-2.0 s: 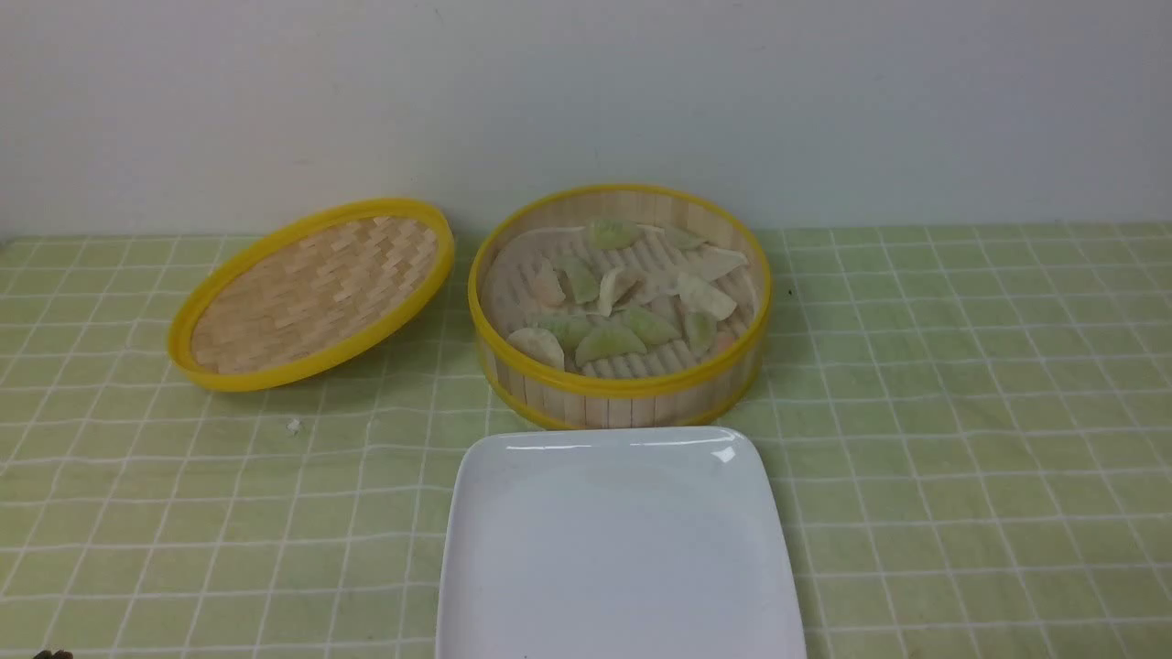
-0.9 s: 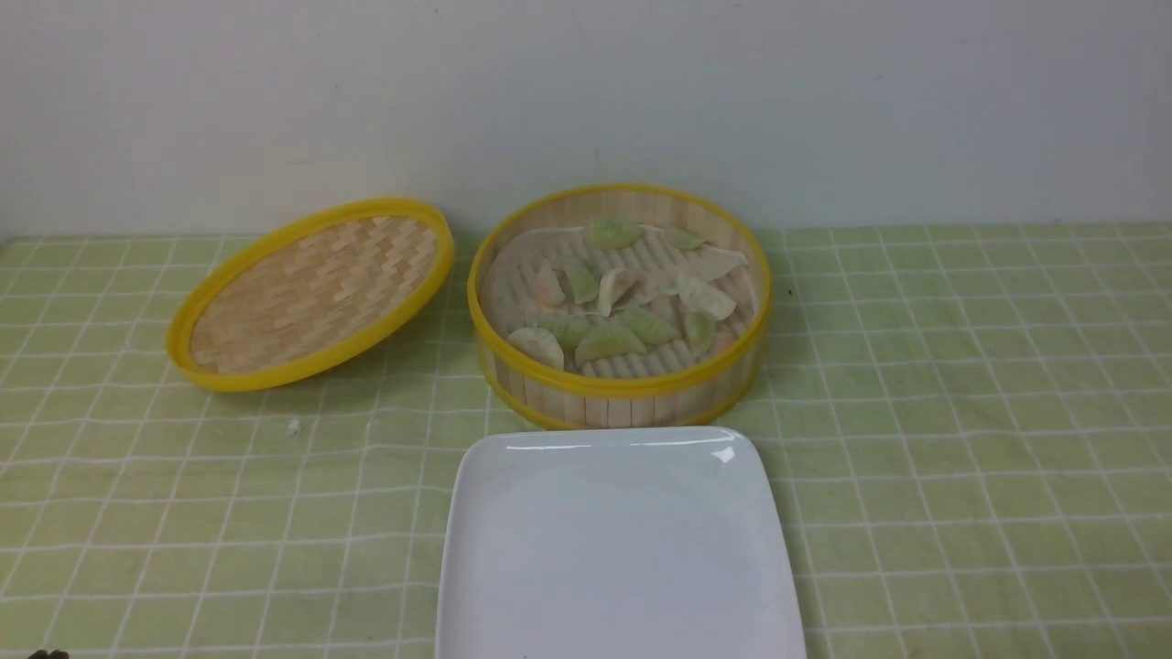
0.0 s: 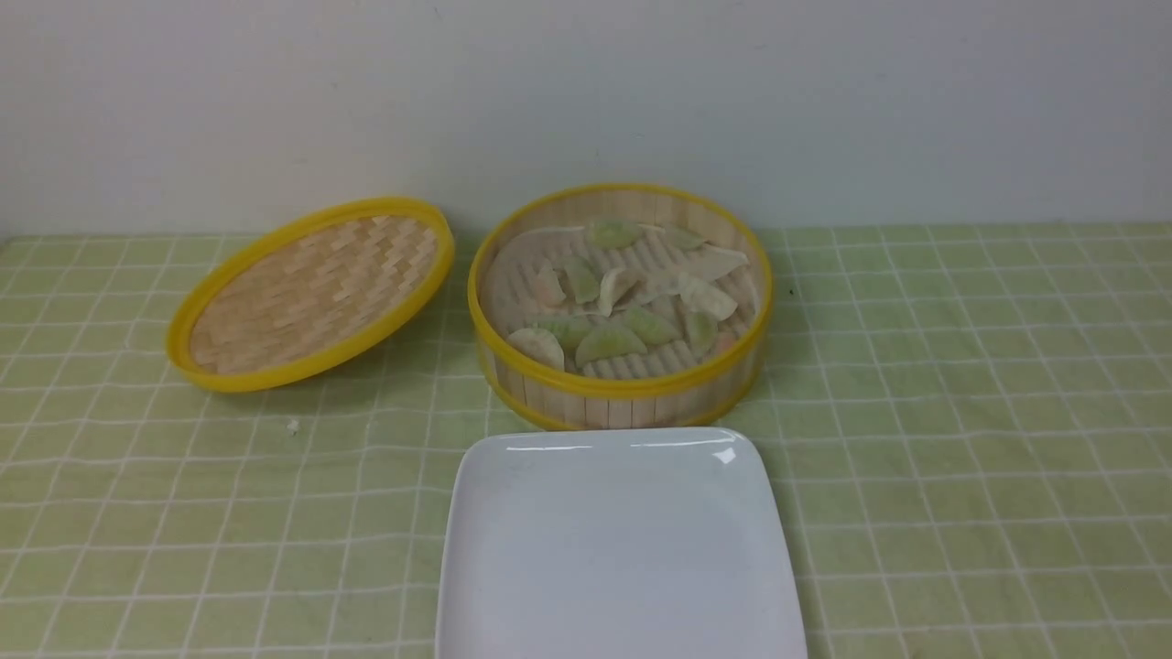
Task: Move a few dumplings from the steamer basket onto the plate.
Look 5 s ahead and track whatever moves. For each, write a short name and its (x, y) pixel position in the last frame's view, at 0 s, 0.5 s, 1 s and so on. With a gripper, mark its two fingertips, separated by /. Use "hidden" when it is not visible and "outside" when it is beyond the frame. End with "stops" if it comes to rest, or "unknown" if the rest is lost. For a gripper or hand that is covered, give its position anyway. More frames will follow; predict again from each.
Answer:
white dumpling: (537, 346) (537, 346) (537, 346) (537, 346) hidden hidden hidden (551, 505) hidden hidden hidden
robot's left gripper: outside (174, 441)/(175, 441) (391, 395)/(391, 395) (530, 282)/(539, 288) (521, 317)/(569, 352) (533, 333)/(548, 345) (534, 223)/(554, 231) (530, 521)/(549, 533) (505, 534)/(554, 564) (471, 375)/(471, 375) (315, 299)/(315, 299)
robot's right gripper: outside outside (1129, 330)/(1129, 330) (1114, 349)/(1114, 349) (1103, 369)/(1104, 369) (1096, 367)/(1097, 366) (1092, 365)/(1093, 365) (1082, 361)/(1083, 361) (965, 199)/(965, 199) (739, 211)/(754, 207) (673, 326)/(717, 313)

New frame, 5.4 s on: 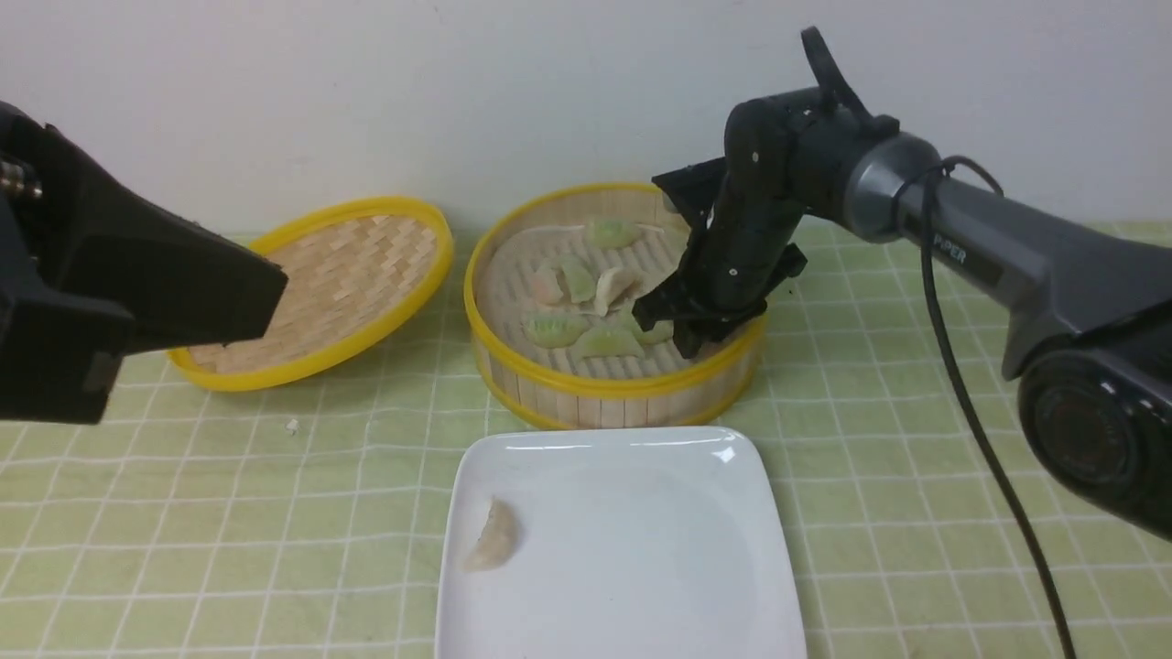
robot's right gripper: (683, 343)/(703, 336) (665, 205)/(688, 201) (623, 562)/(645, 545) (607, 387)/(666, 345) (670, 280)/(720, 245) (681, 299)/(699, 287) (703, 294)/(715, 286) (690, 300)/(729, 279) (689, 306)/(731, 288) (695, 279)/(738, 260) (687, 312)/(716, 301)

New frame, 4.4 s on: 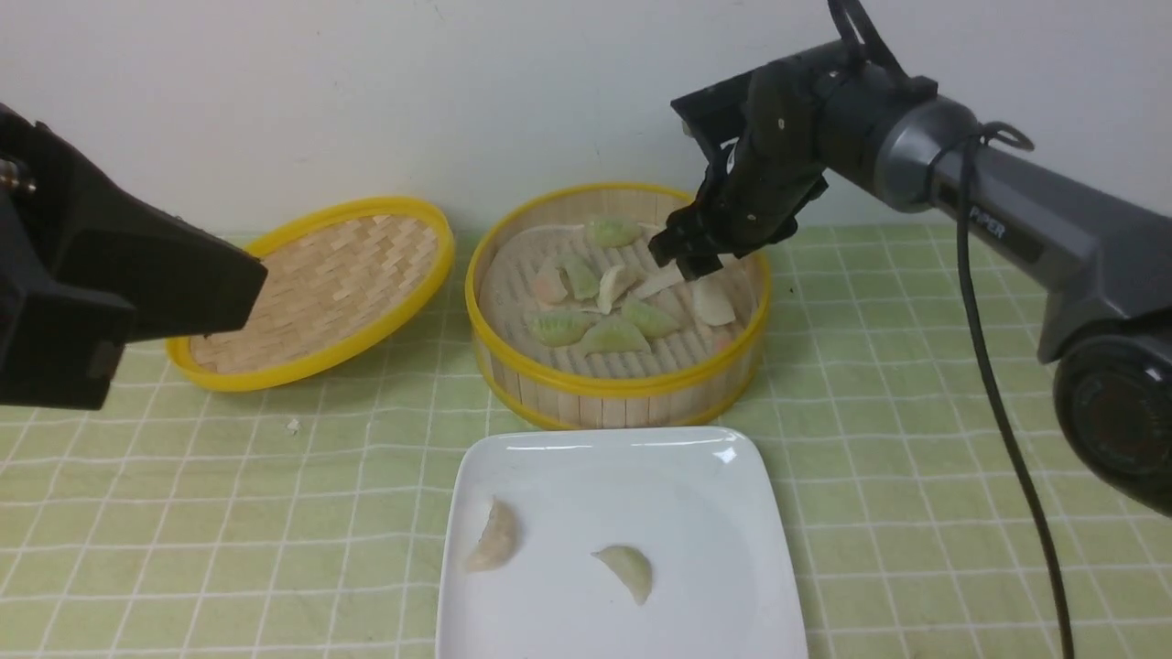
white dumpling: (712, 300) (719, 312) (729, 246) (719, 384) (686, 533) (670, 551) stops
robot's left gripper: (240, 293)/(240, 293) (239, 292)/(239, 292) (239, 292)/(239, 292) (239, 292)/(239, 292) (239, 292)/(239, 292) (239, 292)/(239, 292) (252, 253)/(252, 253) (263, 215)/(263, 215) (185, 257)/(185, 257) (134, 416)/(134, 416) (97, 381)/(97, 381)
robot's right gripper: (689, 266)/(732, 248) (685, 312)/(722, 297) (714, 212)/(745, 201) (666, 441)/(699, 427) (647, 507)/(707, 479) (806, 188)/(849, 168) outside outside outside stops

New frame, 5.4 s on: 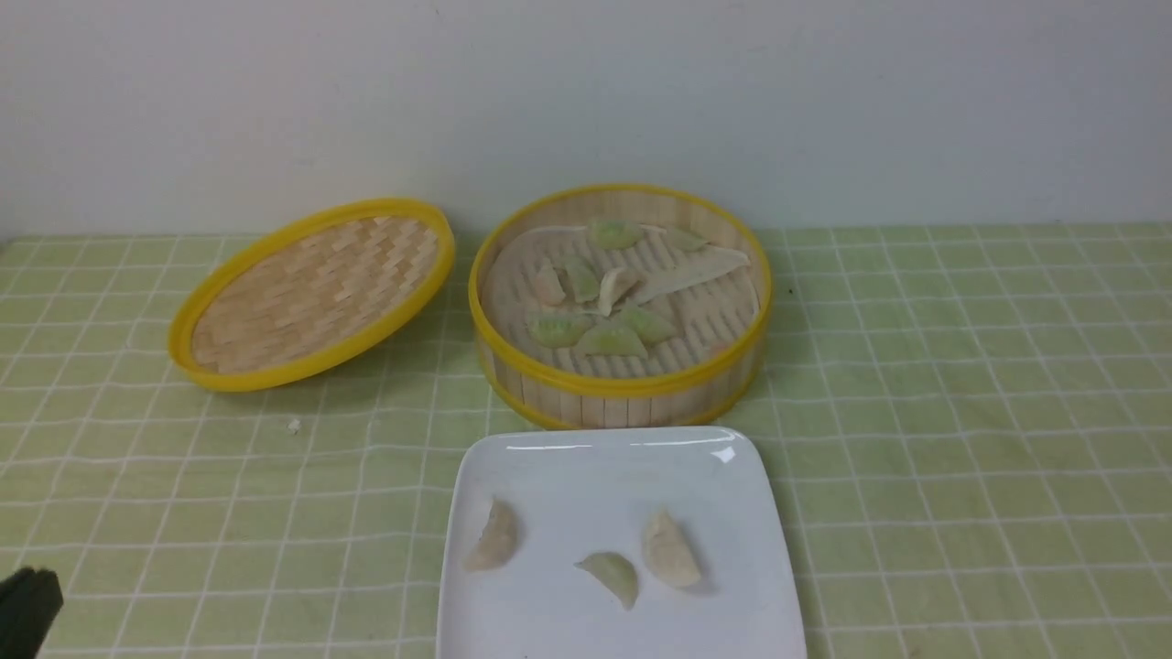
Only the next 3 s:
robot's left gripper: (49, 566)/(49, 566) outside stops

